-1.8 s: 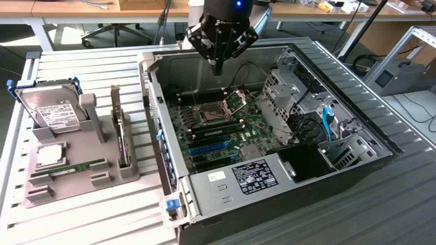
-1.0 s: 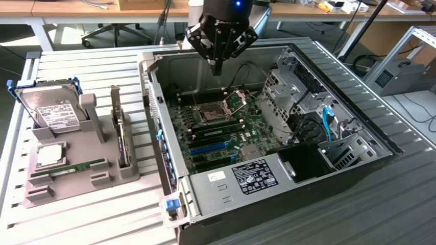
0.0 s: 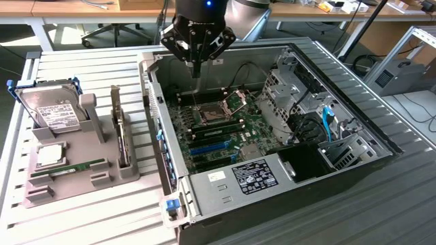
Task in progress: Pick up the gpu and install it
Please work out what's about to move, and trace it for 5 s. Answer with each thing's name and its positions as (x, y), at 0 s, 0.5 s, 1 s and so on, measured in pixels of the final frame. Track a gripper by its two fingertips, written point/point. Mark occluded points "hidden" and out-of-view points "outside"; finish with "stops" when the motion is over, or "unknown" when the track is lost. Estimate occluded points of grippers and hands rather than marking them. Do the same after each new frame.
black two-finger gripper: (194, 77)/(198, 77) (183, 78)/(188, 78) (171, 80)/(175, 80) (157, 82)/(161, 82) (146, 83)/(150, 83) (135, 84)/(139, 84) (124, 85)/(128, 85) (116, 86)/(121, 86) (112, 87)/(117, 87) (108, 88)/(113, 88) (108, 91)/(113, 90)

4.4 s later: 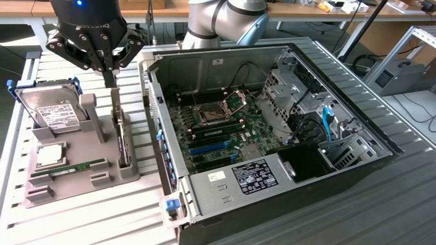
black two-finger gripper: (108, 88)/(113, 87) (108, 91)/(113, 90) (107, 93)/(112, 93) (107, 96)/(112, 95) (107, 97)/(112, 96) (106, 97)/(112, 96) (105, 97)/(114, 96) (101, 97)/(119, 96) (99, 99)/(122, 97) (100, 105)/(124, 102) (102, 109)/(125, 107)

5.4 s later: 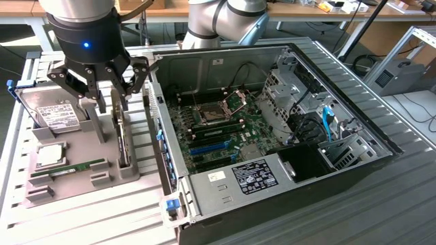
black two-finger gripper: (103, 113)/(125, 110) (104, 116)/(126, 114) (106, 121)/(127, 118) (107, 125)/(128, 122) (108, 129)/(129, 126) (109, 130)/(129, 126) (108, 130)/(129, 127) (108, 130)/(128, 127) (106, 130)/(131, 127) stops

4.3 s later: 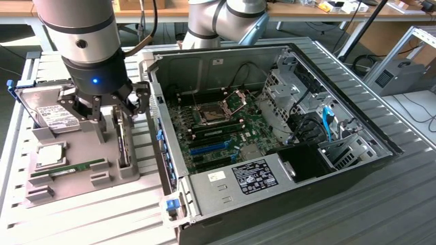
black two-finger gripper: (104, 131)/(132, 127) (104, 131)/(132, 128) (105, 132)/(132, 128) (105, 133)/(132, 129) (105, 133)/(132, 129) (106, 137)/(133, 132) (107, 140)/(133, 136) (108, 142)/(134, 138) stops

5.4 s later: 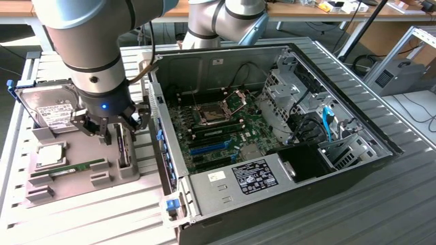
black two-finger gripper: (109, 144)/(134, 141) (109, 144)/(134, 141) (109, 144)/(134, 141) (110, 144)/(134, 141) (112, 145)/(132, 142) (114, 145)/(130, 142) (114, 145)/(128, 143) (114, 145)/(127, 143) (114, 144)/(127, 142) (114, 141)/(127, 139) (112, 136)/(126, 134)

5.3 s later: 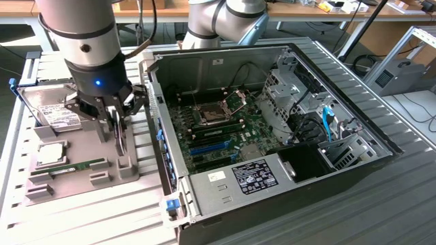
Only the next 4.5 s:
graphics card: (118, 121) (116, 115) (113, 107) (110, 99) (108, 90) (105, 82) (102, 73) (102, 71) (105, 71) (112, 70)
black two-finger gripper: (111, 131)/(125, 129) (109, 124)/(123, 122) (106, 115)/(120, 113) (103, 105)/(118, 104) (99, 96)/(116, 94) (96, 86)/(113, 84) (93, 76)/(111, 74) (92, 73)/(111, 72) (95, 73)/(113, 71) (102, 72)/(119, 71)

